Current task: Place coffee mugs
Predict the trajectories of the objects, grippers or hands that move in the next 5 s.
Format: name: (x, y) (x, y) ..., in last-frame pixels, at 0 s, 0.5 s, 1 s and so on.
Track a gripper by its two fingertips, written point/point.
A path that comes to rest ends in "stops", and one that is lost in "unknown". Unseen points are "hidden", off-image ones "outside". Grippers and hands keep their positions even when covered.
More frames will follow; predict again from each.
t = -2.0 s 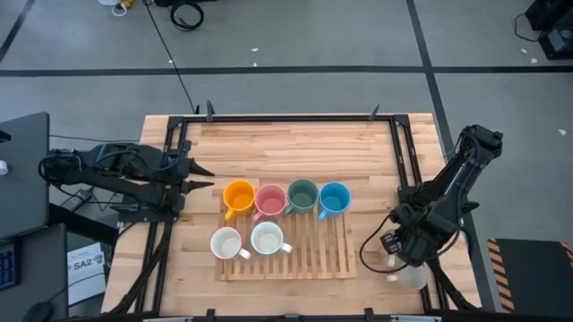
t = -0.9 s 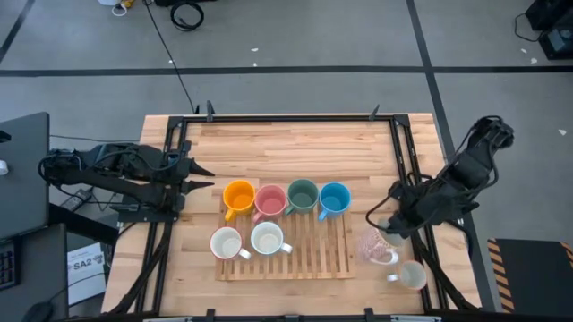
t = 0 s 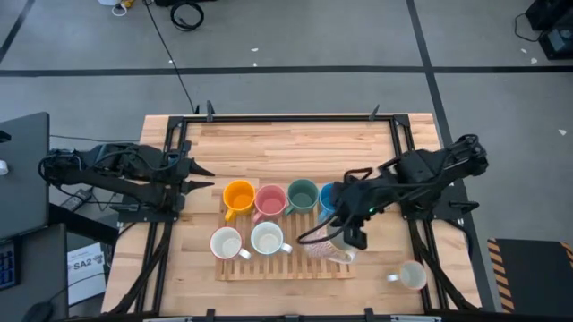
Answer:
white patterned mug with yellow rim: (329, 243) (321, 245) (317, 244) (314, 243) stops
robot's right gripper: (332, 226)/(332, 225) (323, 232)/(323, 231) (317, 229)/(317, 228) (313, 230)/(313, 229) (313, 227)/(313, 226) (310, 228)/(310, 227) (310, 227)/(310, 226) (310, 229)/(310, 228) (311, 228)/(311, 227) (314, 229)/(314, 227) (315, 225)/(315, 224)

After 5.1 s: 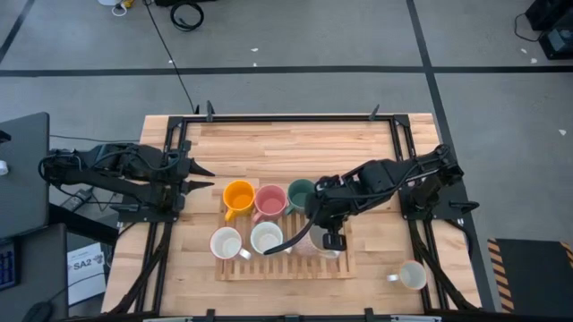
white patterned mug with yellow rim: (314, 240) (313, 240) (313, 240) (312, 241) (310, 242) (306, 241) stops
robot's right gripper: (316, 225)/(316, 224) (317, 227)/(317, 226) (316, 228)/(316, 227) (315, 229)/(315, 226) (310, 230)/(310, 228) (307, 232)/(307, 228) (307, 234)/(307, 225) (307, 232)/(307, 224) (317, 226)/(317, 217) (356, 243)/(358, 234) (387, 269)/(394, 265)

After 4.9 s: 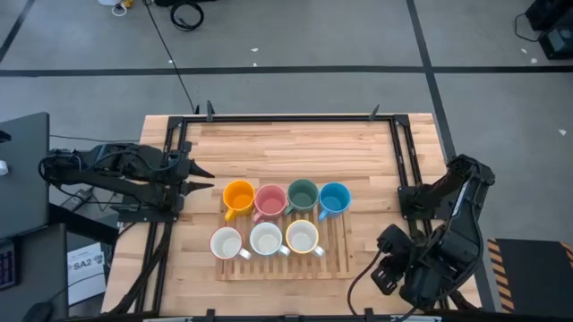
robot's right gripper: (379, 266)/(385, 260) (403, 274)/(412, 271) (399, 272)/(407, 270) (398, 269)/(406, 267) (395, 273)/(402, 271) (395, 273)/(402, 271) (398, 272)/(399, 272) (393, 269)/(394, 269) (387, 266)/(387, 264) stops

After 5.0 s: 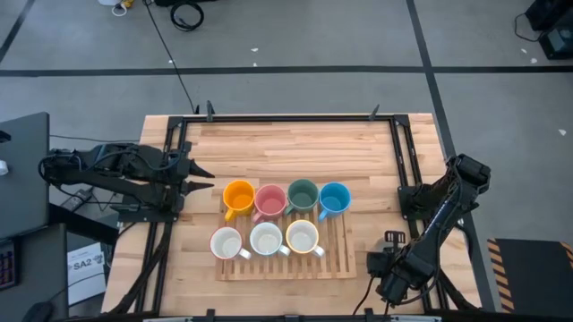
robot's right gripper: (388, 269)/(389, 262) (388, 269)/(388, 261) (391, 272)/(392, 264) (409, 286)/(414, 281) (402, 284)/(408, 279) (400, 276)/(406, 272) (397, 277)/(402, 274) (393, 275)/(399, 271) (392, 271)/(398, 268) stops

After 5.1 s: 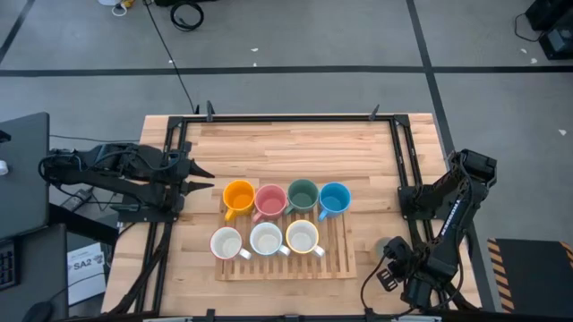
white mug with orange rim: (386, 251) (385, 250) (388, 247) (375, 238) (372, 235) (375, 236) (362, 234) (346, 231) (341, 235) (338, 237) (337, 237)
robot's right gripper: (392, 268)/(396, 266) (391, 266)/(394, 264) (397, 264)/(400, 262) (392, 259)/(394, 256) (382, 251)/(385, 247) (393, 254)/(395, 250) (378, 242)/(380, 238) (359, 245)/(361, 241) (354, 247)/(355, 244) (352, 251)/(354, 247) (350, 253)/(352, 247)

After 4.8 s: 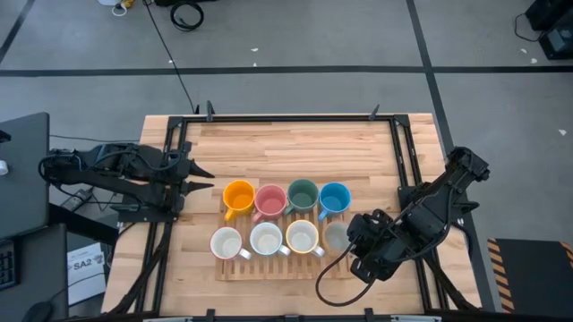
robot's left gripper: (215, 178)/(214, 185) (215, 178)/(214, 185) (215, 178)/(214, 185) (215, 178)/(214, 185) (215, 178)/(214, 185) (215, 178)/(214, 185) (201, 167)/(200, 174) (195, 174)/(194, 181) (204, 181)/(203, 188) (214, 183)/(213, 190) (221, 186)/(221, 193)
robot's right gripper: (351, 251)/(354, 246) (350, 253)/(352, 248) (349, 256)/(353, 245) (350, 260)/(356, 246) (352, 262)/(357, 247) (361, 254)/(365, 239) (379, 214)/(379, 201) (380, 185)/(380, 170) (369, 200)/(365, 185) (362, 201)/(356, 187) (361, 197)/(355, 184)

